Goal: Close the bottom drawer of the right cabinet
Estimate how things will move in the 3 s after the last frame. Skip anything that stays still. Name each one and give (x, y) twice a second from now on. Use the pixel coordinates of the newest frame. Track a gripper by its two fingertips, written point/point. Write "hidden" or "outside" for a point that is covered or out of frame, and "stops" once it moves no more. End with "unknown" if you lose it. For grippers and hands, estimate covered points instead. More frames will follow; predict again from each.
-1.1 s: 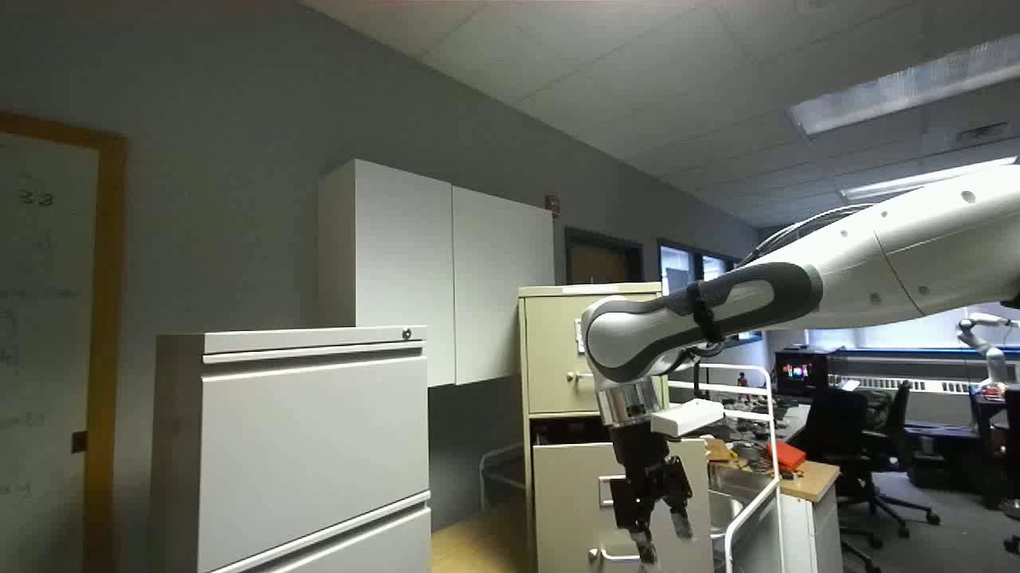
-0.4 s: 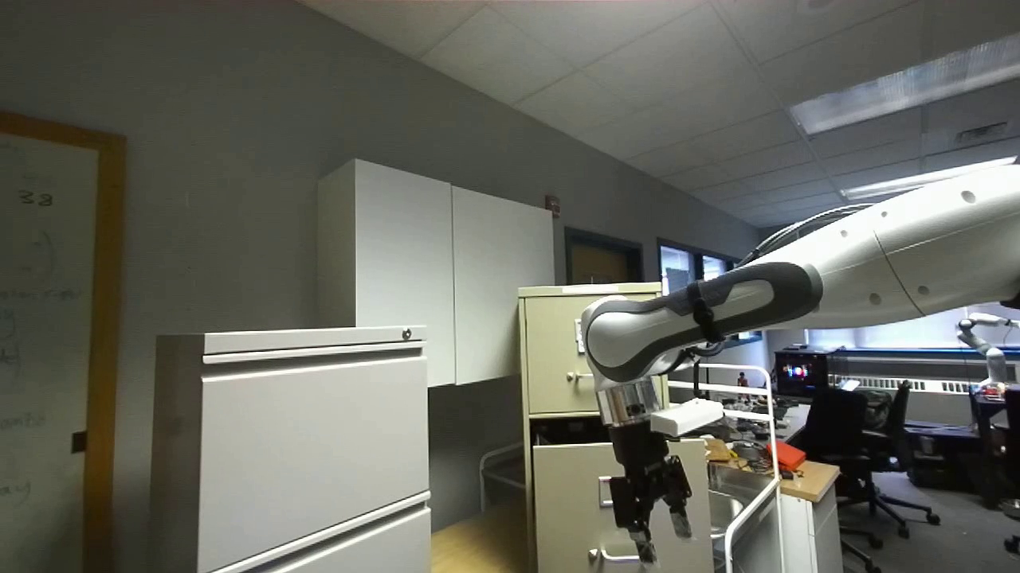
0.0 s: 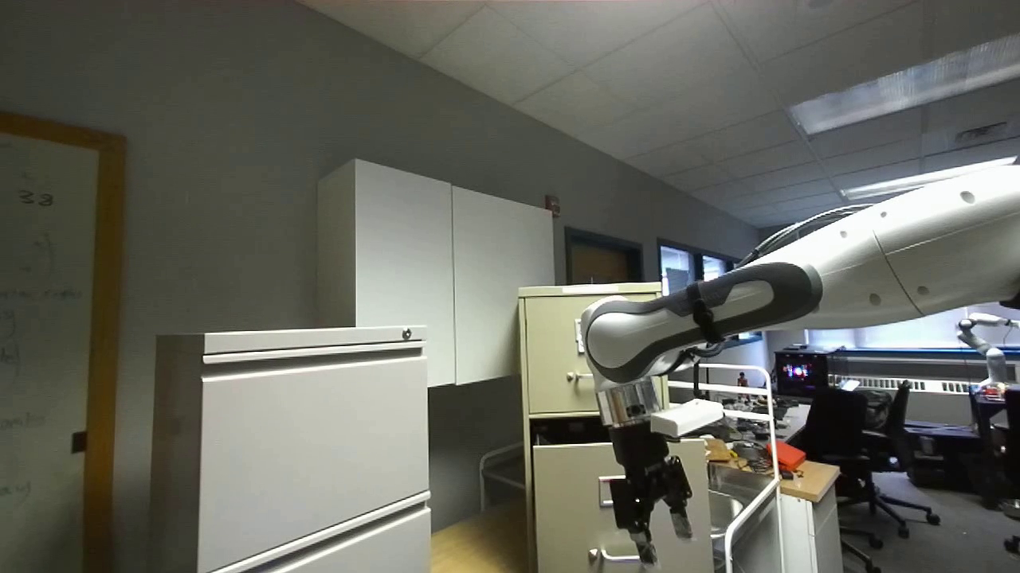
beige file cabinet drawer: (622, 511) (622, 511) (622, 511) (622, 511) (617, 506) (609, 492) (604, 482)
gripper: (685, 537)/(651, 561) (667, 535)/(636, 564) (614, 532)/(603, 564) (572, 528)/(572, 533) (568, 496)/(568, 496) (579, 480)/(579, 481) (579, 465)/(579, 466)

